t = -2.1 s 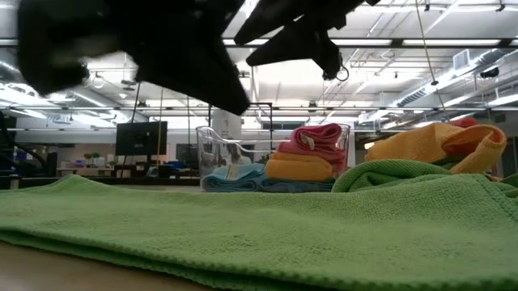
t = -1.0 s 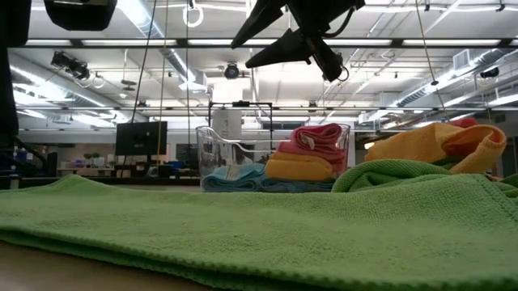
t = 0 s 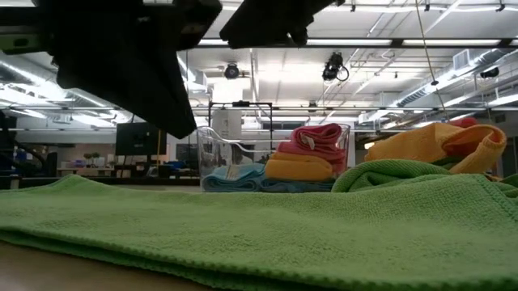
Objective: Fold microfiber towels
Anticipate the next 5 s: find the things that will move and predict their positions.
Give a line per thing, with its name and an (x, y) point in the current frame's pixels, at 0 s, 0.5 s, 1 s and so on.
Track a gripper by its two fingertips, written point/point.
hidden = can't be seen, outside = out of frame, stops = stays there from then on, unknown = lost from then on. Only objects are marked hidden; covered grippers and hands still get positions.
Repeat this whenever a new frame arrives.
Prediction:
green microfiber towel: (283, 226) (283, 226) (283, 226) (283, 226) (283, 226) (283, 226) (283, 226) (285, 227) (291, 227) (308, 225) (316, 221)
robot's left gripper: (185, 130)/(179, 133) (139, 80)/(128, 78) outside (241, 71)/(242, 59) (258, 73)/(262, 59) (259, 74)/(264, 59) (256, 77)/(260, 63) (258, 74)/(262, 60) (256, 74)/(260, 60) (256, 84)/(261, 72) (251, 194)/(255, 192)
robot's right gripper: (223, 39)/(231, 47) (226, 14)/(230, 23) (314, 23)/(290, 35) outside/(414, 42) outside/(450, 76) outside/(499, 124) outside/(437, 201) outside/(428, 224) outside outside outside

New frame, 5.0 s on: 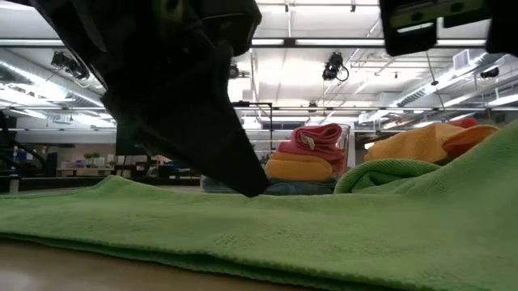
green microfiber towel: (316, 221) (320, 209) (324, 197) (321, 197) (318, 203) (317, 208) (306, 215) (303, 220) (303, 223) (301, 228) (299, 229)
robot's left gripper: (251, 194)/(255, 192) (247, 222)/(251, 222) (246, 224)/(250, 224) (247, 224)/(250, 224) (247, 219)/(250, 219) (165, 210)/(165, 210) (155, 218)/(155, 218) (151, 218)/(151, 219) (159, 202)/(158, 202) stops
robot's right gripper: outside outside/(516, 68) (394, 71)/(389, 71) (326, 91)/(322, 91) (294, 83)/(290, 82) (306, 106)/(302, 105) (299, 88)/(277, 84) (256, 81)/(221, 74) (266, 136)/(232, 130) (245, 181)/(218, 174) (242, 169)/(216, 165)

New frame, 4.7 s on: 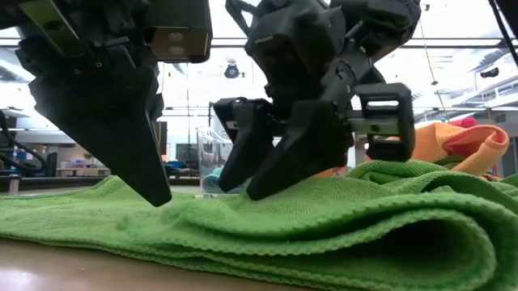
robot's left gripper: (162, 202)/(161, 202) (165, 200)/(165, 200) (151, 192)/(149, 192) (153, 164)/(148, 165) (133, 118)/(125, 118) (178, 96)/(175, 96) (209, 132)/(203, 134) (196, 136)/(192, 137) (169, 106)/(164, 105) (151, 105)/(147, 104) (141, 104)/(138, 103)
robot's right gripper: (249, 193)/(221, 186) (242, 130)/(217, 131) (279, 111)/(250, 114) (244, 92)/(227, 92) (265, 112)/(253, 113) (309, 113)/(304, 120) (441, 149)/(420, 155) (425, 136)/(376, 133) (467, 161)/(367, 124) (482, 201)/(373, 154) (460, 241)/(359, 181)

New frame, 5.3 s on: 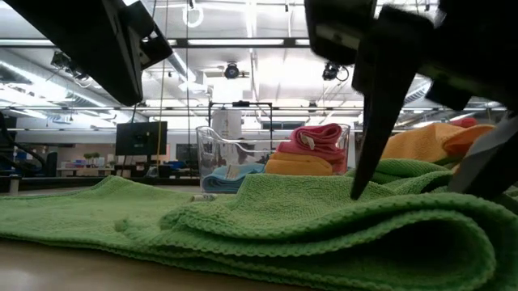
green microfiber towel: (299, 229) (302, 227) (316, 207) (344, 217) (344, 214) (344, 204) (333, 189) (283, 182) (229, 191) (224, 208) (221, 213)
robot's left gripper: (131, 102)/(127, 100) (112, 98)/(107, 95) (85, 127)/(81, 126) (76, 124)/(72, 123) (116, 169)/(114, 170) (126, 177)/(124, 178) (141, 175)/(138, 176) (142, 174)/(140, 175) (144, 174)/(142, 174) (139, 174)/(136, 175) (112, 165)/(109, 165)
robot's right gripper: (434, 239)/(357, 194) (422, 249)/(390, 232) (440, 193)/(420, 185) outside/(512, 162) outside (484, 105)/(460, 105) (378, 96)/(361, 94) (290, 105)/(278, 102) (242, 156)/(231, 151) (245, 194)/(217, 181) (232, 163)/(192, 141)

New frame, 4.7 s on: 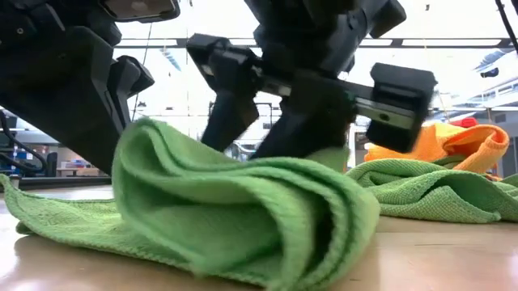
green microfiber towel: (223, 213) (220, 213) (219, 214) (218, 216) (216, 219) (210, 221) stops
robot's left gripper: (132, 177)/(129, 178) (112, 163)/(109, 163) (120, 156)/(114, 156) (128, 154)/(120, 154) (138, 153)/(130, 152) (127, 152)/(120, 151) (103, 130)/(93, 126) (183, 99)/(180, 95) (210, 173)/(209, 174) (160, 185)/(154, 185) (147, 176)/(139, 175)
robot's right gripper: (240, 190)/(201, 168) (238, 162)/(194, 140) (251, 80)/(209, 74) (343, 98)/(295, 102) (267, 157)/(241, 142) (249, 138)/(227, 128) (290, 57)/(257, 61) (326, 45)/(280, 53) (361, 97)/(315, 82) (371, 174)/(317, 143) (350, 150)/(300, 121)

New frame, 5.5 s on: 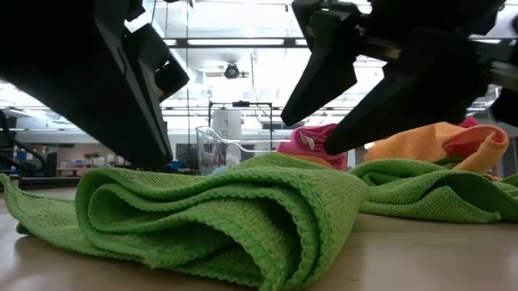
green microfiber towel: (207, 221) (207, 221) (207, 221) (207, 221) (207, 221) (204, 222) (186, 225) (182, 226) (185, 223) (231, 202) (303, 170)
robot's left gripper: (161, 164)/(155, 162) (166, 164)/(159, 162) (169, 164)/(161, 162) (171, 163)/(164, 160) (187, 140)/(183, 135) (182, 191)/(181, 191) (134, 203)/(130, 203) (126, 211)/(122, 212) (123, 223)/(119, 223) (145, 146)/(141, 144) (193, 208)/(192, 208)
robot's right gripper: (323, 149)/(284, 121) (315, 149)/(280, 122) (315, 149)/(280, 122) (342, 100)/(302, 80) (365, 102)/(317, 88) (390, 149)/(322, 121) (366, 208)/(295, 151) (327, 237)/(262, 174) (307, 224)/(279, 201) (381, 187)/(362, 180) (442, 100)/(416, 104)

